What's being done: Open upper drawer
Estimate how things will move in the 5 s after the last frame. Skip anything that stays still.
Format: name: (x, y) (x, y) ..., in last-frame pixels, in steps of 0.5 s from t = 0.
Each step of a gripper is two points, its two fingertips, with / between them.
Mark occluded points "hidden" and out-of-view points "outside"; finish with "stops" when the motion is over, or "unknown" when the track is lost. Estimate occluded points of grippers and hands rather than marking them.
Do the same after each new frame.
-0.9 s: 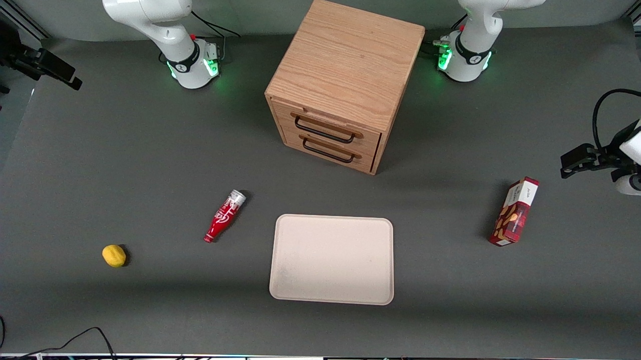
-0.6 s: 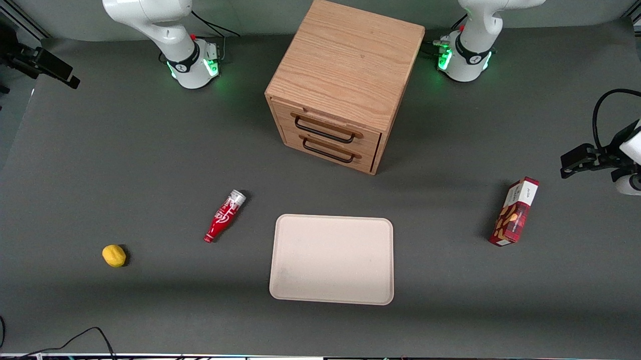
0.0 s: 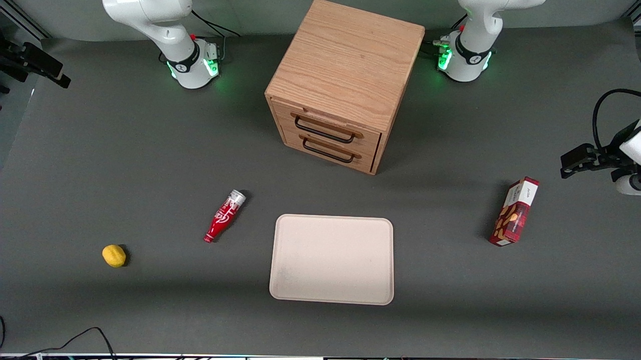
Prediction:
gripper: (27, 79)/(67, 85) (57, 82)/(94, 70) (177, 90)/(203, 59) (243, 124)/(264, 94) (282, 152)/(302, 124) (299, 153)/(317, 125) (302, 154)/(320, 127) (306, 151)/(323, 125) (307, 156)/(324, 129) (309, 158)/(326, 132) (306, 170)/(323, 144)

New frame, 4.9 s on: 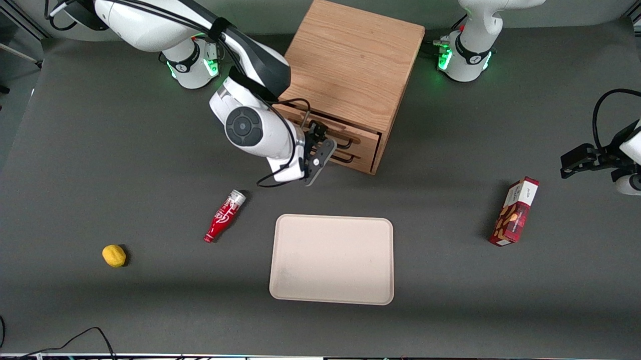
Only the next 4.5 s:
wooden upper drawer with black handle: (337, 94) (331, 109) (325, 123) (317, 141) (311, 157) (306, 165) stops
gripper: (307, 165)/(324, 139) (304, 183)/(322, 158) (298, 201)/(318, 176) (286, 218)/(307, 195) (277, 238)/(300, 216) (270, 246)/(293, 224) (264, 247)/(288, 223) (235, 217)/(265, 188) (200, 160)/(239, 153) (105, 129)/(147, 134)

